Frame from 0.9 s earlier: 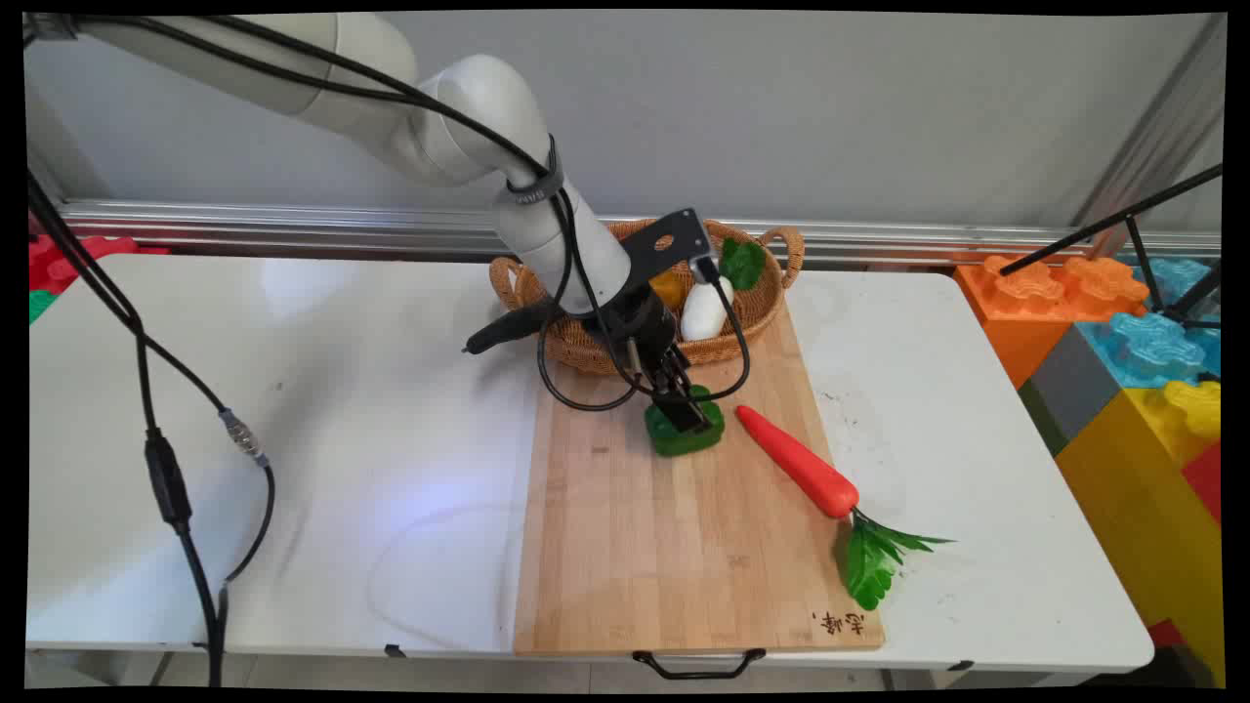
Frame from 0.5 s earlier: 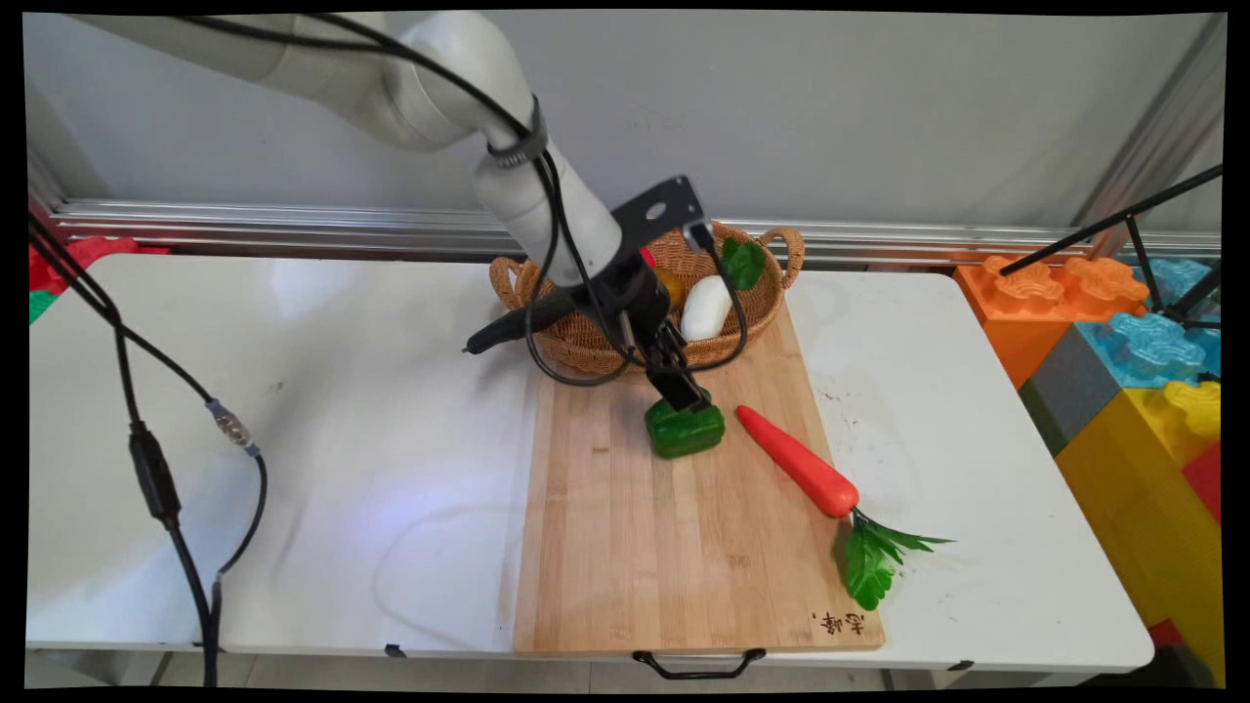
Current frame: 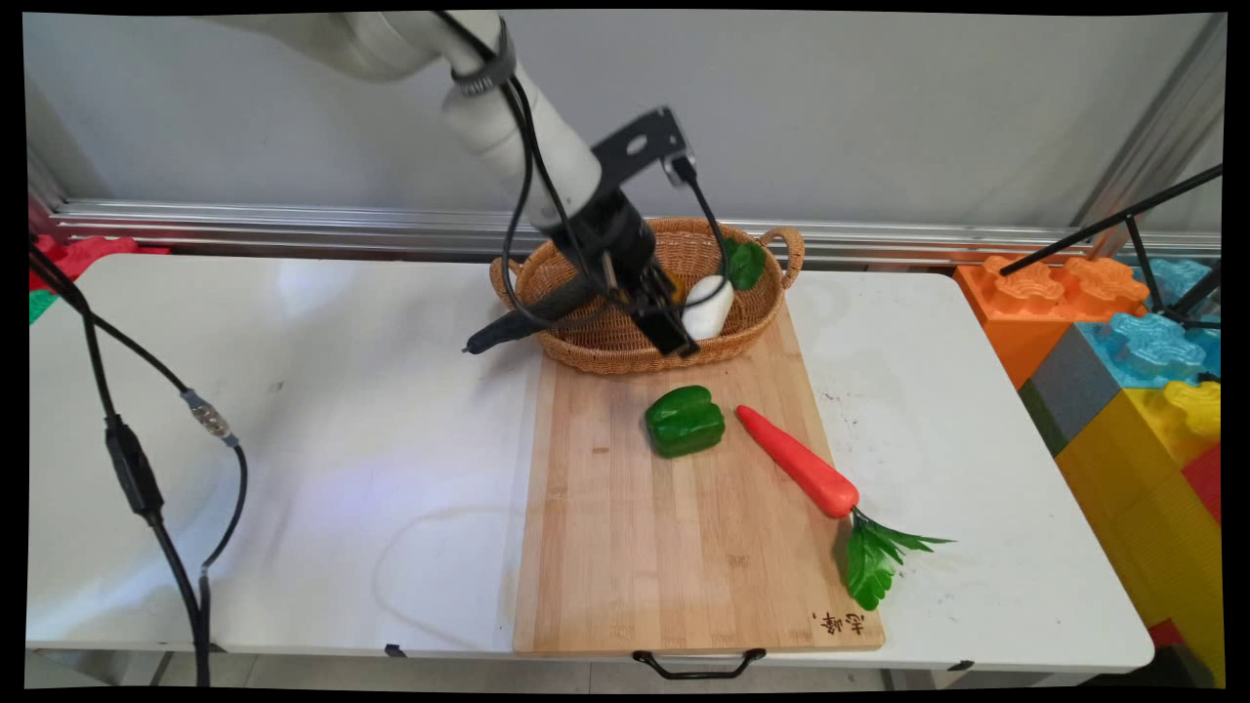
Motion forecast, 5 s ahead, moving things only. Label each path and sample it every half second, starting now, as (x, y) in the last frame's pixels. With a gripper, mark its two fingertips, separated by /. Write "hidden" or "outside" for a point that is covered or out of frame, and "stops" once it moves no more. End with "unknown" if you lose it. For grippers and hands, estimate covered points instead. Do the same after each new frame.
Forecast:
yellow-brown potato: (652, 293) (652, 293) (652, 293) (652, 293) (652, 293) (653, 292) (654, 291) (663, 310) (674, 335) (684, 377) (702, 455)
black robot gripper: (678, 353)/(674, 324) (672, 280)/(668, 255) (667, 286)/(662, 258) (661, 298)/(656, 268) (656, 308)/(650, 276) (656, 308)/(650, 277) (656, 307)/(650, 279) (665, 324)/(659, 297) (676, 348)/(670, 321) (685, 388)/(681, 359) (708, 470)/(699, 437)

